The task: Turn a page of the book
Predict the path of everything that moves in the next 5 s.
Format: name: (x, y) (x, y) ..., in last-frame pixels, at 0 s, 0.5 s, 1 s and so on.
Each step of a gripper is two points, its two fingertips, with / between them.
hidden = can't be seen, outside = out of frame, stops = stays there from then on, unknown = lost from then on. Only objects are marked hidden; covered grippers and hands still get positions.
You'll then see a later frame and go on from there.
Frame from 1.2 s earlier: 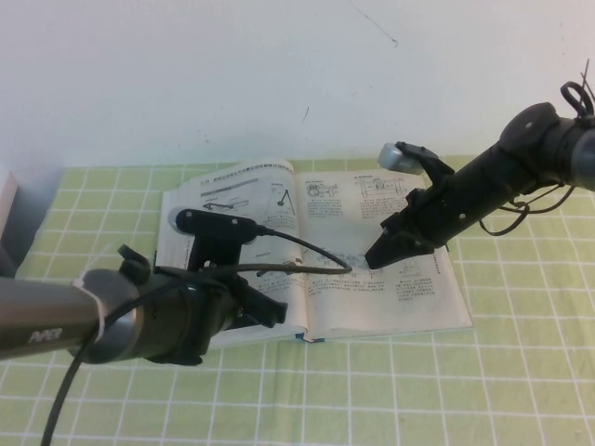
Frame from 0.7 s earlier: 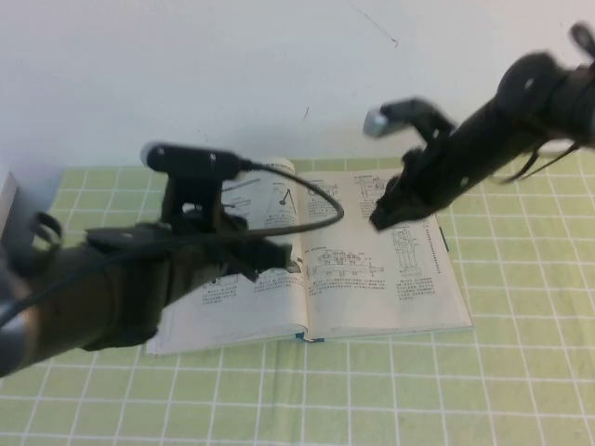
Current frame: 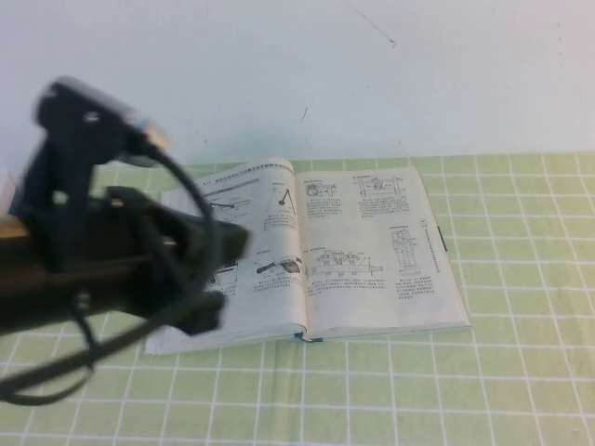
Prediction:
robot's left gripper: (224, 235)/(224, 235) (86, 236)/(87, 236) (81, 284)/(81, 284) (103, 322)/(103, 322) (33, 358)/(33, 358) (16, 409)/(16, 409) (6, 439)/(6, 439) stops

